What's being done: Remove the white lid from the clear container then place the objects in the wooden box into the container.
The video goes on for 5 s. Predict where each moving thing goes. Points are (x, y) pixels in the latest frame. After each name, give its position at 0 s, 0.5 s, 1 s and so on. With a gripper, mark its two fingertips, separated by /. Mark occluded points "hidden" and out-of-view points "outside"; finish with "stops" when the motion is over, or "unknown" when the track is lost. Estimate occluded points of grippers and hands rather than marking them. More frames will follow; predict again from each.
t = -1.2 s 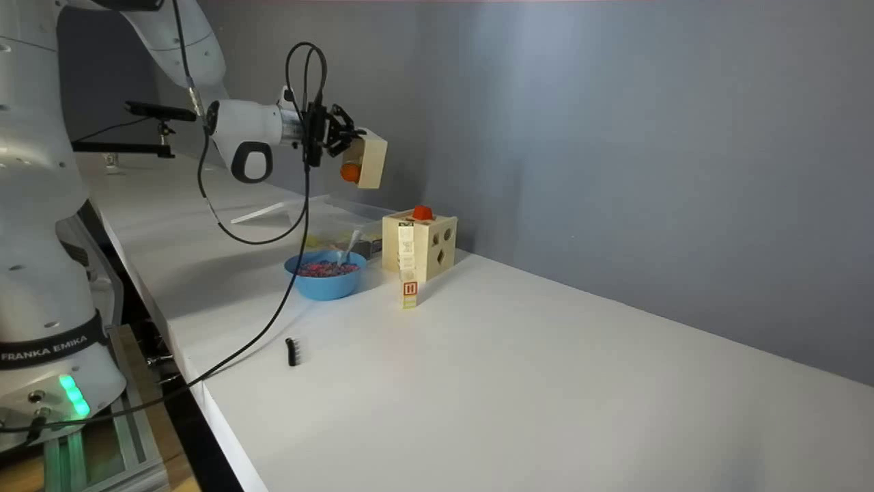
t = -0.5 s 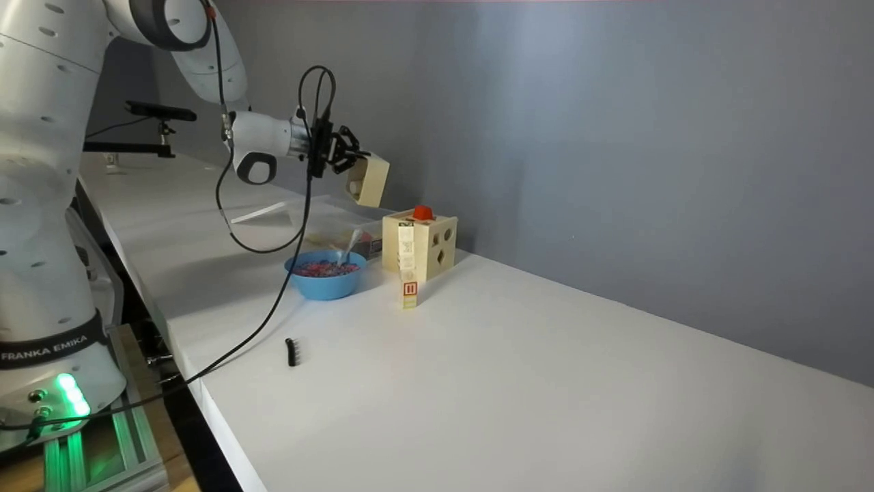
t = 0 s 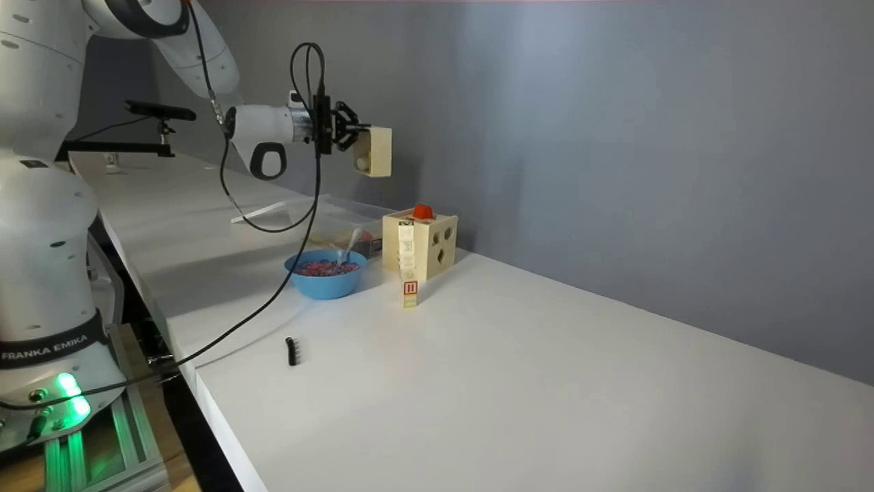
open wooden box: (373, 152) (371, 131) (368, 110) (360, 121) (353, 156) (364, 161) (368, 161) (329, 167) (299, 167) (276, 187) (271, 226)
yellow toy block: hidden hidden (345, 144) (339, 189) (333, 234) stops
small pale wooden piece: (362, 163) (361, 143) (360, 124) hidden hidden hidden hidden hidden hidden hidden hidden
gripper: (367, 126)/(367, 128) (355, 96)/(355, 98) (353, 78)/(354, 81) (343, 85)/(344, 87) (343, 135)/(343, 137) (368, 132)/(368, 134) (377, 137)/(376, 139) (346, 145)/(344, 146) (322, 149)/(319, 150) (306, 168)/(303, 169) (290, 217)/(288, 218)

